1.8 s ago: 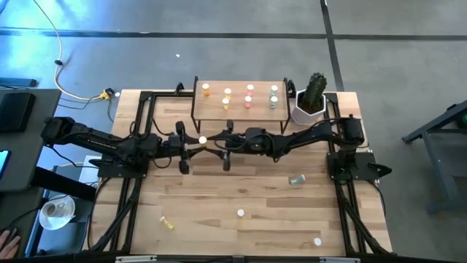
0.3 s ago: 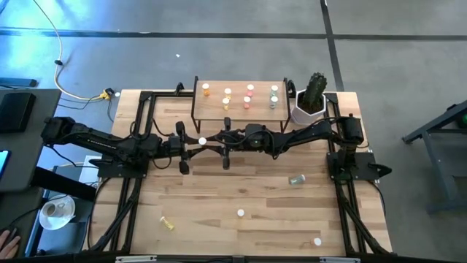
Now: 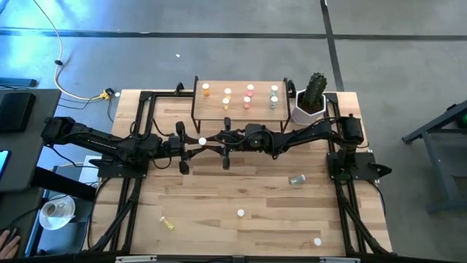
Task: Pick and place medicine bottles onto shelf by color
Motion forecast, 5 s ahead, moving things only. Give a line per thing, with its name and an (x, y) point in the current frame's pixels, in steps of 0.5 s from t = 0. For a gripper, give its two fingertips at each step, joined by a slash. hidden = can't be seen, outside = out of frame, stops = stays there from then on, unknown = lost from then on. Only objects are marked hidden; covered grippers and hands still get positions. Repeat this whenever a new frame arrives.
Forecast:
orange medicine bottle with white cap: (203, 142) (204, 141) (206, 138) (207, 139) (207, 142) (207, 143) (207, 142) (208, 142) (208, 142) (206, 140) (203, 127)
robot's left gripper: (206, 142)/(207, 148) (206, 139)/(207, 148) (201, 137)/(204, 146) (200, 134)/(202, 144) (205, 139)/(207, 149) (208, 134)/(210, 144) (209, 136)/(211, 146) (210, 138)/(211, 144) (210, 139)/(211, 144) (209, 137)/(210, 143) (205, 121)/(207, 127)
robot's right gripper: (203, 146)/(203, 141) (204, 144)/(204, 140) (207, 140)/(208, 136) (209, 140)/(209, 136) (208, 146)/(208, 142) (208, 146)/(208, 142) (209, 146)/(209, 142) (209, 146)/(209, 142) (209, 145)/(209, 141) (210, 146)/(210, 135) (216, 142)/(217, 131)

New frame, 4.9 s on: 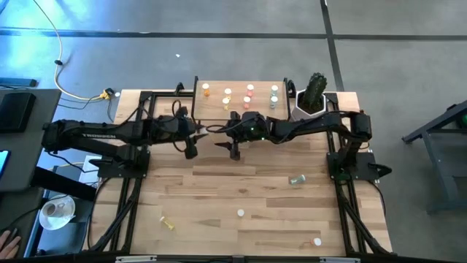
orange medicine bottle with white cap: (204, 132) (202, 106) (204, 98) (204, 100) stops
robot's left gripper: (206, 128)/(208, 134) (202, 100)/(205, 105) (205, 93)/(208, 98) (204, 96)/(207, 100) (206, 98)/(209, 102) (206, 98)/(208, 102) (205, 97)/(209, 103) (201, 92)/(205, 98) (198, 108)/(200, 116) (207, 123)/(208, 130) (208, 125)/(209, 133)
robot's right gripper: (215, 144)/(215, 133) (222, 122)/(224, 111) (233, 105)/(237, 95) (234, 107)/(238, 96) (234, 107)/(238, 96) (234, 107)/(238, 96) (234, 107)/(238, 97) (237, 107)/(241, 97) (237, 101)/(240, 90) (237, 79)/(242, 68) (232, 83)/(235, 72)

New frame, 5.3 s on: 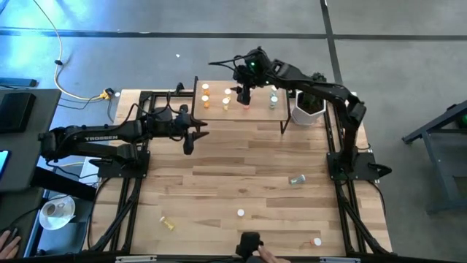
robot's right gripper: (231, 89)/(233, 79) (229, 95)/(231, 85) (228, 96)/(229, 86) (229, 94)/(230, 85) (229, 96)/(230, 86) (228, 96)/(230, 86) (228, 95)/(230, 85) (228, 95)/(230, 86) (230, 93)/(232, 83) (230, 103)/(231, 93) (226, 121)/(225, 110)

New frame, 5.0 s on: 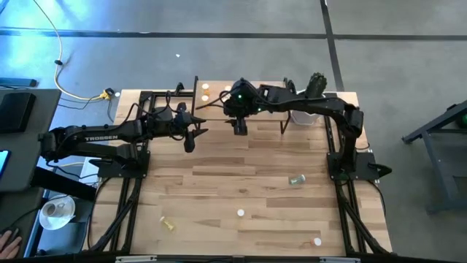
robot's left gripper: (206, 122)/(208, 129) (206, 122)/(208, 129) (206, 122)/(208, 129) (206, 122)/(208, 129) (205, 125)/(207, 132) (203, 139)/(204, 146) (201, 156)/(201, 163) (198, 168)/(197, 176) (195, 177)/(195, 185) (197, 180)/(197, 189) (200, 176)/(200, 184)
robot's right gripper: (226, 121)/(225, 110) (223, 121)/(224, 110) (223, 117)/(225, 107) (224, 116)/(227, 106) (229, 125)/(230, 114) (235, 147)/(234, 136) (242, 170)/(241, 160) (247, 191)/(246, 180) (245, 209)/(243, 197) (249, 214)/(248, 202) (249, 212)/(250, 200)

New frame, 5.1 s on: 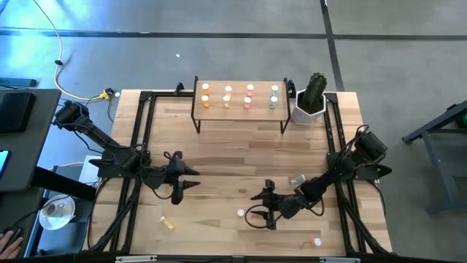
orange medicine bottle with white cap: (241, 213) (241, 213) (241, 213) (239, 211) (232, 205) (225, 199) (212, 182) (207, 169) (206, 162) (205, 156) (205, 155)
robot's left gripper: (200, 175)/(200, 183) (200, 175)/(200, 183) (200, 175)/(200, 183) (200, 175)/(200, 183) (200, 175)/(200, 183) (202, 170)/(202, 180) (202, 169)/(201, 180) (204, 162)/(204, 173) (205, 154)/(205, 165) (205, 150)/(206, 160) (206, 151)/(206, 158)
robot's right gripper: (250, 212)/(250, 200) (249, 216)/(249, 205) (240, 219)/(240, 207) (239, 217)/(239, 209) (238, 215)/(237, 210) (224, 203)/(224, 199) (212, 188)/(212, 184) (207, 173)/(207, 169) (206, 166)/(206, 162) (205, 161)/(205, 157) (204, 160)/(205, 157)

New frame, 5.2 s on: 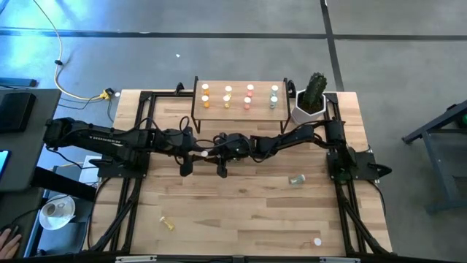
orange medicine bottle with white cap: (205, 155) (205, 155) (205, 150) (205, 132) (206, 113) stops
robot's left gripper: (206, 152)/(206, 157) (206, 152)/(206, 157) (206, 148)/(206, 153) (206, 124)/(208, 129) (205, 110)/(207, 114) stops
robot's right gripper: (204, 160)/(205, 157) (205, 160)/(205, 157) (210, 158)/(211, 149) (220, 134)/(222, 123) (230, 113)/(233, 103) stops

